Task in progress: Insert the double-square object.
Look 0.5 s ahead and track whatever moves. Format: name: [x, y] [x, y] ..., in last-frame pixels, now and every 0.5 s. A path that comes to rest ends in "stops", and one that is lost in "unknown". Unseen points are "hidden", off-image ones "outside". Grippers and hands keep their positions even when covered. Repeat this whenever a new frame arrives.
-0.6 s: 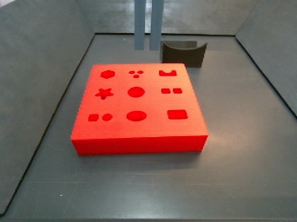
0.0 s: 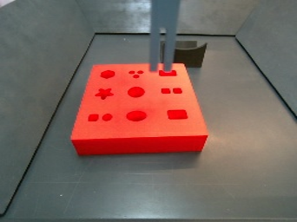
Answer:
blue-gray double-square peg: [164, 24] [177, 46]

